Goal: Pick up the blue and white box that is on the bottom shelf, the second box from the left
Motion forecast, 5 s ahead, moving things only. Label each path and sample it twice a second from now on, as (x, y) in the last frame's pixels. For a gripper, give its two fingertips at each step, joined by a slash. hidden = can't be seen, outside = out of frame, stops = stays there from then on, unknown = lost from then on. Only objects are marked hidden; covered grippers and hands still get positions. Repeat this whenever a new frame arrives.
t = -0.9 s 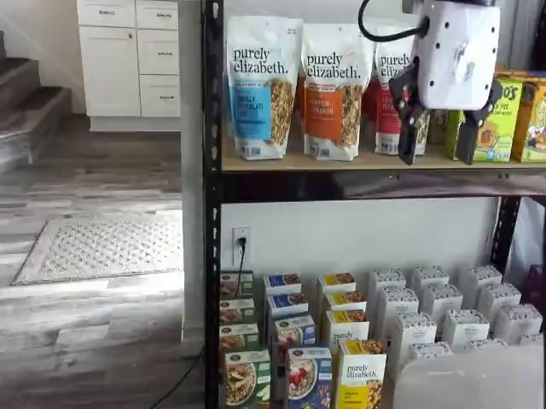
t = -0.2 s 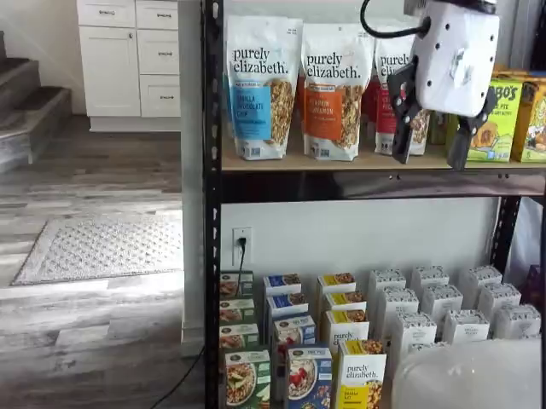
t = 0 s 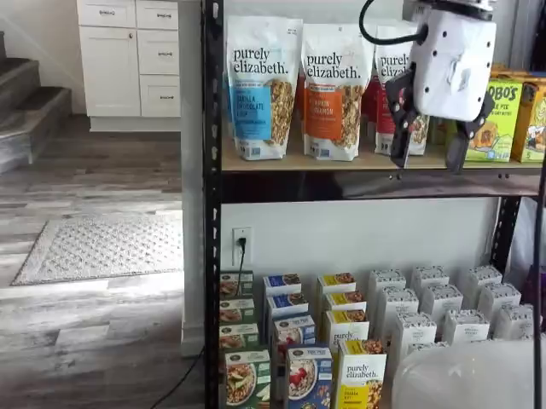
robot gripper: (400, 168)/(455, 174) (386, 191)/(440, 196) (371, 217)/(424, 219) (355, 245)/(405, 245) (341, 270)/(389, 269) (332, 287)/(378, 285) (325, 299)/(369, 297) (322, 312)/(364, 310) (315, 322)/(354, 320) (302, 330)/(339, 328) (300, 342)/(337, 338)

